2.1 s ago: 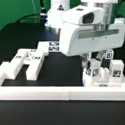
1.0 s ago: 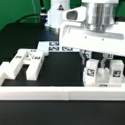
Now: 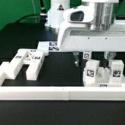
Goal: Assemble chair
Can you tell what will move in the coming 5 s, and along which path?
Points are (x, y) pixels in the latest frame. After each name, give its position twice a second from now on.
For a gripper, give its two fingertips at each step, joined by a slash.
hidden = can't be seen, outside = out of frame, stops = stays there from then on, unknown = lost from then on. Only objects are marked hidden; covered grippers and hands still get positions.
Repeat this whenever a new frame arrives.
white chair leg: (92, 72) (92, 72) (92, 72) (93, 72) (93, 72) (91, 72) (89, 72) (90, 72) stops
white chair seat: (102, 79) (102, 79) (102, 79) (102, 79) (102, 80) (101, 79) (100, 79) (101, 80) stops
white chair leg: (116, 72) (116, 72) (116, 72) (116, 72) (116, 73) (115, 73) (113, 74) (114, 74) stops
gripper: (81, 66)/(104, 65) (84, 67)/(102, 64) (84, 68)/(98, 63) (87, 66)/(94, 64) (87, 65)/(97, 65) (86, 64)/(96, 66) (84, 63)/(95, 66) (80, 58)/(104, 61) (79, 56)/(102, 59) (79, 59)/(101, 61) (76, 68)/(98, 70)

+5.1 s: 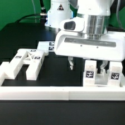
white chair leg: (90, 73) (90, 73) (90, 73) (90, 73) (91, 69) (93, 59) (92, 57) (87, 54) (83, 56) (81, 50) (80, 56)
white chair seat: (101, 80) (101, 80) (100, 80) (100, 80) (101, 77) (102, 68) (101, 67) (96, 59) (90, 56) (86, 47) (88, 50)
white chair leg: (115, 74) (115, 74) (115, 74) (115, 73) (115, 71) (117, 62) (117, 60) (112, 55) (105, 57) (99, 51) (98, 59)
gripper: (76, 70)/(97, 72) (75, 76)/(96, 78) (75, 79)/(95, 81) (80, 80)/(90, 81) (82, 75)/(87, 76) (85, 59)/(86, 59) (84, 60)/(85, 60) (78, 49)/(79, 49) (75, 50)/(76, 50) (72, 42)/(73, 42) (65, 51)/(77, 51)

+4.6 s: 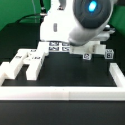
white chair leg: (81, 48) (79, 58) (78, 69) stops
white chair seat: (85, 45) (88, 51) (91, 57) stops
white chair leg: (98, 49) (97, 61) (97, 73) stops
gripper: (70, 40)/(71, 40) (63, 50)/(79, 50) (60, 48)/(80, 48) (57, 47)/(77, 46) (57, 51)/(78, 51) (55, 52)/(77, 52) (42, 54)/(64, 52) (37, 54)/(59, 52) (29, 54)/(51, 54) (27, 59)/(48, 59) (26, 61)/(47, 62)

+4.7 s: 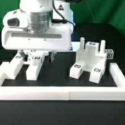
white chair back with star: (27, 62) (27, 62) (27, 62) (27, 62) (27, 62) (29, 61) (34, 52) (38, 41) (45, 34) (51, 31) (64, 27)
gripper: (27, 60)/(47, 61) (24, 61)/(44, 62) (23, 66)/(43, 67) (25, 70)/(44, 71) (27, 71)/(43, 71) (31, 71)/(40, 71) (36, 64)/(45, 64) (43, 48)/(52, 48) (47, 43)/(56, 44) (57, 37)/(66, 38) (69, 34)/(78, 36)

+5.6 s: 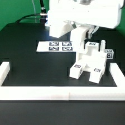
white chair back with star: (73, 28) (87, 27) (93, 30) (95, 32) (94, 32) (96, 32) (96, 32) (96, 32) (96, 32) (95, 33) (94, 34)
gripper: (78, 35)/(86, 37) (90, 35)/(100, 37) (97, 38)/(107, 39) (98, 39)/(108, 41) (97, 40)/(107, 42) (98, 40)/(108, 42) (99, 40)/(109, 41) (99, 40)/(108, 41) (98, 40)/(108, 41) (99, 40)/(108, 41) (98, 41)/(107, 42)

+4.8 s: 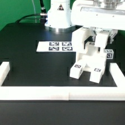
white chair leg: (78, 69) (78, 69) (77, 70) (76, 70) (75, 70) (73, 71) (74, 71) (74, 72) stops
white chair seat: (91, 57) (91, 57) (89, 58) (88, 58) (88, 58) (86, 58) (86, 59) stops
white chair leg: (97, 73) (97, 73) (96, 73) (96, 73) (95, 73) (94, 73) (94, 74) (95, 74) stops
white chair back with star: (95, 34) (94, 34) (92, 40) (91, 42) (90, 43) (88, 46) (87, 47) (87, 47) stops
gripper: (98, 41)/(108, 42) (98, 42)/(107, 43) (96, 48)/(105, 49) (96, 50)/(105, 51) (96, 50)/(105, 51) (92, 54)/(102, 55) (93, 56)/(102, 57) (90, 55)/(106, 57) (87, 55)/(108, 57) (88, 51)/(109, 52) (89, 38)/(111, 39)

